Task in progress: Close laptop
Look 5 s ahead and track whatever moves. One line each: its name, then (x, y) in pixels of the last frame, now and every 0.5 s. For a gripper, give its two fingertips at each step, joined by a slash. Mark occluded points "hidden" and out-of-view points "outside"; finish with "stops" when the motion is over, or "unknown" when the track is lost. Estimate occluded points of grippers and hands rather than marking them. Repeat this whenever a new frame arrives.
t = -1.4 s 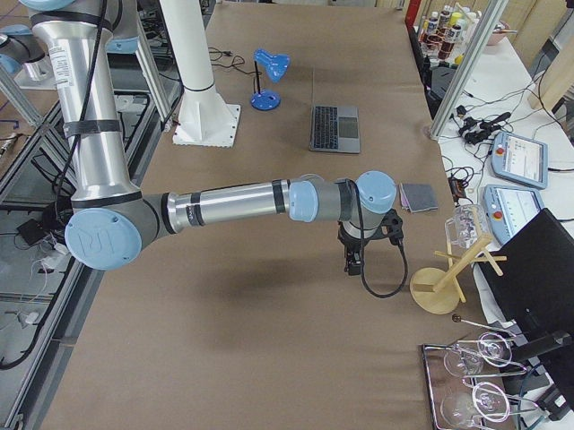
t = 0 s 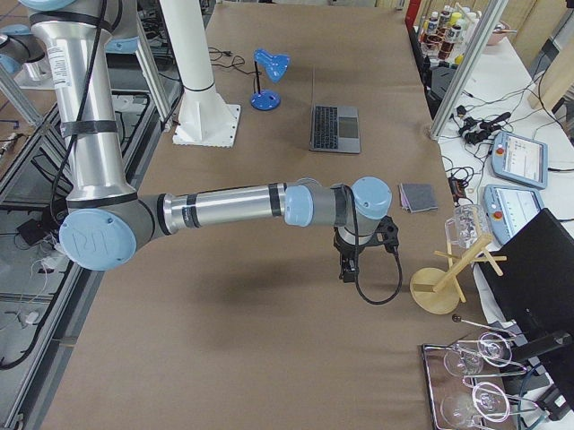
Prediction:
right gripper: (348, 282)/(344, 279) (355, 272)/(351, 269) (362, 262)/(358, 258) (369, 240)/(366, 238) (353, 212)/(350, 209) (331, 185)/(328, 183) (309, 164)/(306, 161) (288, 144)/(286, 141) (289, 134)/(287, 132) (290, 125)/(288, 122) (298, 118)/(296, 115)
left gripper: outside outside outside outside outside (327, 43)/(327, 41) (315, 57)/(315, 56) (303, 71)/(303, 69) (301, 76)/(301, 74) (299, 81)/(299, 79) (305, 85)/(305, 83)

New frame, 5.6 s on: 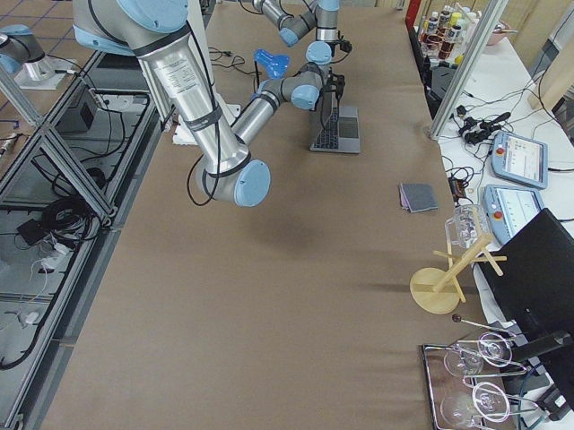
right gripper: (317, 111)/(315, 108) (338, 119)/(336, 117) (344, 122)/(342, 119) (349, 124)/(347, 122) (355, 125)/(353, 122) (361, 132)/(359, 129) (367, 158)/(365, 155) (373, 185)/(371, 182) (372, 215)/(369, 212) (362, 249)/(359, 246) (352, 283)/(348, 279)
left gripper: (323, 88)/(323, 86) (334, 99)/(334, 97) (336, 103)/(336, 102) (339, 108)/(339, 106) (343, 108)/(343, 106) (349, 91)/(349, 89) (350, 71)/(350, 69) (350, 51)/(350, 50) (351, 41)/(351, 39) outside outside

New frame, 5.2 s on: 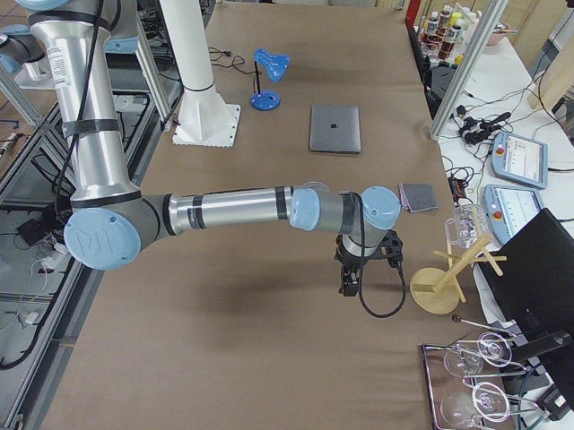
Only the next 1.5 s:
right gripper: (348, 297)/(344, 293) (342, 303)/(338, 299) (339, 306)/(335, 302) (338, 307)/(335, 303)

